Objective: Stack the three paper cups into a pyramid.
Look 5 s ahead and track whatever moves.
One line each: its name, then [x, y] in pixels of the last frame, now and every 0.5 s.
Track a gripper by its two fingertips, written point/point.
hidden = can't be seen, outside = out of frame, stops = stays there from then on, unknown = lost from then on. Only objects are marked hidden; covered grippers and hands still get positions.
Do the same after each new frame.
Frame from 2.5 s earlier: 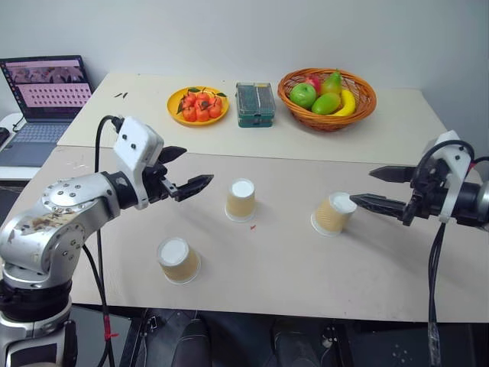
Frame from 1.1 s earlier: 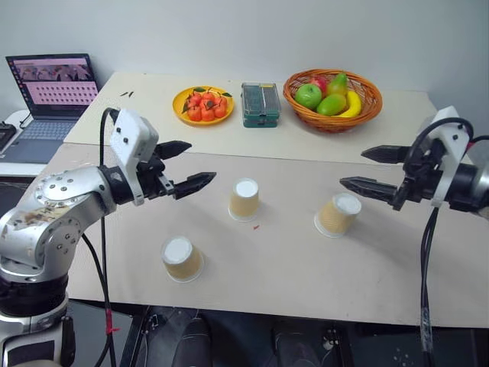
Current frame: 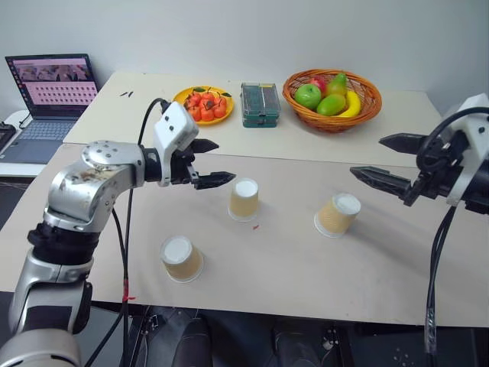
tan paper cup: [244, 200] [244, 200] [244, 200] [247, 198] [255, 193] [276, 206] [277, 215] [274, 215] [273, 215] stops
tan paper cup: [182, 259] [182, 259] [182, 259] [182, 259] [184, 257] [191, 257] [193, 257] [193, 257] [193, 257] stops
left gripper: [236, 176]/[219, 146] [239, 195]/[231, 164] [242, 204]/[238, 174] [250, 202]/[246, 173] [260, 194]/[256, 168] [282, 207]/[281, 181] [283, 219]/[284, 193] [279, 214]/[278, 180] [258, 189]/[250, 151] [217, 223]/[201, 187] [217, 261]/[199, 223]
right gripper: [350, 169]/[379, 141] [350, 171]/[381, 144] [358, 168]/[393, 141] [366, 166]/[402, 139] [369, 165]/[406, 138] [372, 164]/[410, 138] [375, 162]/[415, 135] [375, 161]/[415, 134] [362, 163]/[398, 137] [326, 165]/[351, 139] [312, 164]/[334, 138]

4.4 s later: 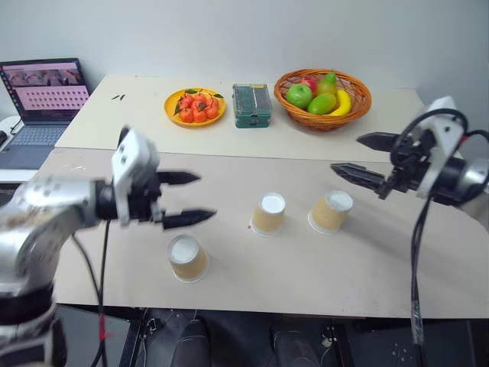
tan paper cup: [189, 258] [189, 258] [189, 258] [189, 259] [190, 255] [191, 250] [196, 227] [206, 214] [224, 207] [238, 209] [243, 216]
left gripper: [216, 212]/[201, 177] [220, 266]/[202, 226] [207, 241]/[185, 208] [210, 251]/[188, 220] [207, 250]/[186, 224] [205, 249]/[183, 227] [209, 227]/[188, 206] [217, 216]/[200, 193] [233, 211]/[222, 186] [247, 214]/[235, 189] [254, 225]/[247, 194]
right gripper: [330, 165]/[356, 139] [312, 164]/[333, 138] [314, 164]/[335, 138] [315, 163]/[336, 136] [318, 163]/[339, 136] [320, 163]/[342, 135] [323, 161]/[347, 134] [330, 165]/[356, 137] [345, 165]/[376, 138] [348, 167]/[381, 140] [355, 171]/[389, 145]

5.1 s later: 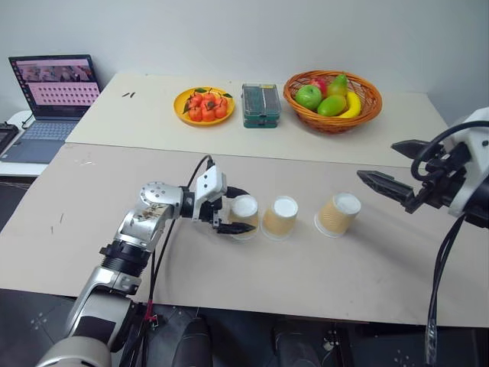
tan paper cup: [337, 215] [337, 215] [337, 215] [332, 214] [332, 214] [332, 209] [331, 203] [319, 171] [283, 162] [269, 177] [267, 183]
left gripper: [255, 227]/[250, 195] [255, 225]/[251, 194] [256, 96]/[231, 67] [238, 193]/[221, 161] [228, 205]/[215, 171] [229, 206]/[215, 171] [230, 207]/[215, 172] [227, 217]/[212, 182] [225, 224]/[211, 191] [225, 223]/[210, 189] [225, 219]/[210, 185]
right gripper: [357, 172]/[390, 146] [354, 167]/[387, 141] [355, 189]/[387, 165] [364, 219]/[392, 199] [348, 219]/[371, 202] [339, 210]/[360, 192] [330, 200]/[348, 183] [315, 166]/[332, 144] [280, 156]/[291, 130] [266, 171]/[274, 144] [263, 178]/[271, 151]

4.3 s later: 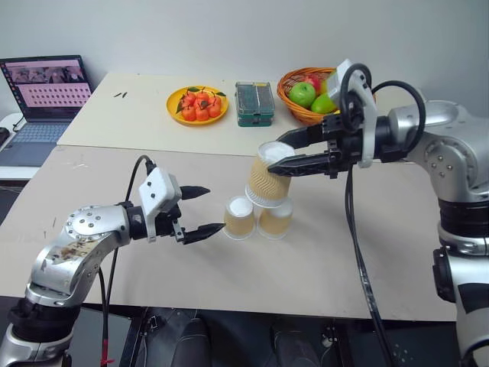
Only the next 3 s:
tan paper cup: [270, 174] [268, 180] [266, 186] [263, 192] stops
left gripper: [225, 224]/[210, 190] [225, 221]/[210, 187] [225, 217]/[210, 183] [225, 214]/[210, 179] [227, 213]/[212, 179] [224, 206]/[207, 174] [210, 187]/[186, 161]
right gripper: [267, 169]/[275, 141] [264, 175]/[272, 148] [261, 182]/[269, 155] [259, 187]/[266, 160] [259, 187]/[267, 156] [293, 182]/[302, 149] [342, 187]/[357, 160]

